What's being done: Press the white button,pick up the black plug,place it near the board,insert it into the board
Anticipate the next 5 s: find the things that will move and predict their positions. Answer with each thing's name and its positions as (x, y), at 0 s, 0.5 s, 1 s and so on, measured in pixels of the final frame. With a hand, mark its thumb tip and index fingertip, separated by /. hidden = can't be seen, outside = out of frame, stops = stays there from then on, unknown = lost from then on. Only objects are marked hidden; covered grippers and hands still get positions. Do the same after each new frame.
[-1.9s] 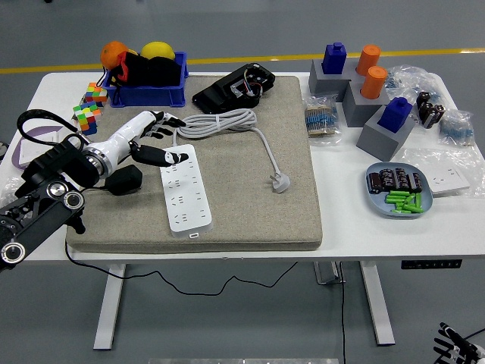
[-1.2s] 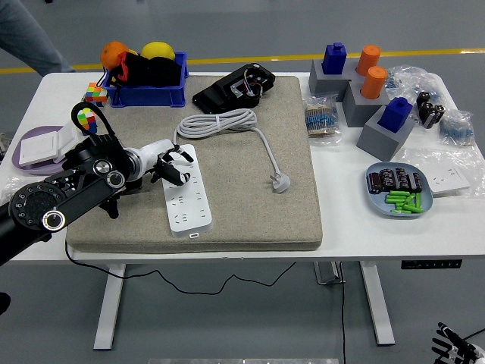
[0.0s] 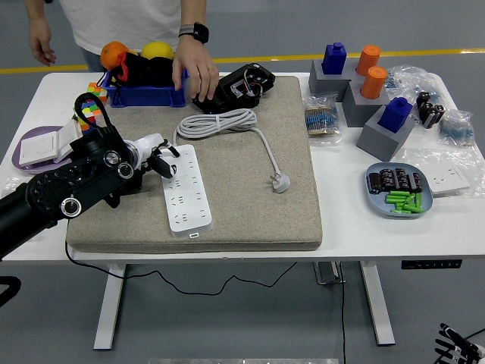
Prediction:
black plug adapter: (124, 180) (124, 180) (124, 180) (124, 180) (124, 180) (124, 180) (124, 180) (125, 181) (126, 181) (132, 179) (147, 169)
left robot hand: (171, 177)/(179, 156) (171, 177)/(179, 157) (187, 133)/(198, 112) (171, 126)/(172, 98) (137, 165)/(139, 143) (122, 188)/(120, 165) (122, 191)/(119, 168) (127, 194)/(122, 169) (129, 193)/(124, 169) (132, 191)/(129, 166) (147, 181)/(145, 156)
human hand on the left: (54, 52)/(53, 64) (95, 25)/(92, 37) (109, 22)/(105, 33) (112, 34)/(108, 41) (109, 25)/(106, 37) (109, 23)/(106, 34) (116, 22)/(113, 33) (119, 24)/(116, 35) (121, 28)/(118, 38) stops
human hand with watch on the right: (177, 89)/(193, 98) (170, 136)/(199, 154) (169, 146)/(201, 164) stops

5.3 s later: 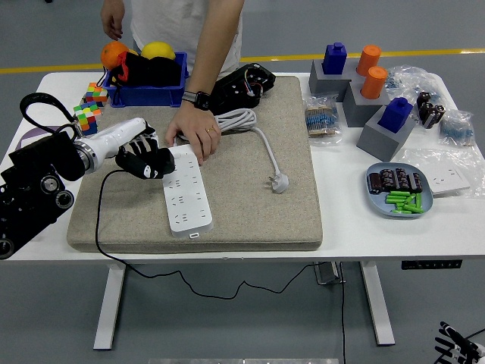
black plug adapter: (156, 163) (166, 173) (167, 176) (166, 177) (166, 178) (166, 179) stops
left robot hand: (155, 176)/(155, 150) (165, 186)/(166, 160) (166, 189)/(167, 162) (165, 189)/(167, 163) (167, 192)/(169, 164) (169, 192)/(171, 165) (170, 193)/(172, 166) (171, 195)/(174, 167) (173, 192)/(177, 165) (180, 177)/(186, 150) (144, 104)/(139, 72)

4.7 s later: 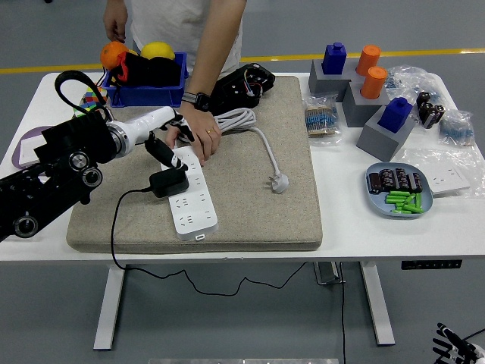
left robot hand: (185, 168)/(192, 140) (117, 61)/(104, 26) (45, 39)/(13, 26) (2, 42)/(0, 32) (2, 65)/(0, 50) (18, 80)/(0, 60) (21, 83)/(0, 62) (20, 85)/(0, 63) (17, 83)/(0, 61) (23, 80)/(0, 58) (28, 90)/(0, 67)
right robot hand: (439, 324)/(436, 331) (436, 327)/(433, 334) (435, 328)/(433, 334) (435, 328)/(433, 334) (433, 328)/(432, 336) (433, 328)/(430, 335) (432, 328)/(429, 336) (430, 328)/(427, 334) stops
human hand on the left: (124, 34)/(120, 43) (124, 36)/(121, 45) (120, 32)/(118, 41) (102, 24)/(102, 34) outside outside outside outside outside outside outside
human hand with watch on the right: (170, 148)/(202, 165) (170, 148)/(202, 165) (169, 148)/(202, 164) (169, 147)/(204, 164) (166, 9)/(177, 6) outside outside outside outside outside outside

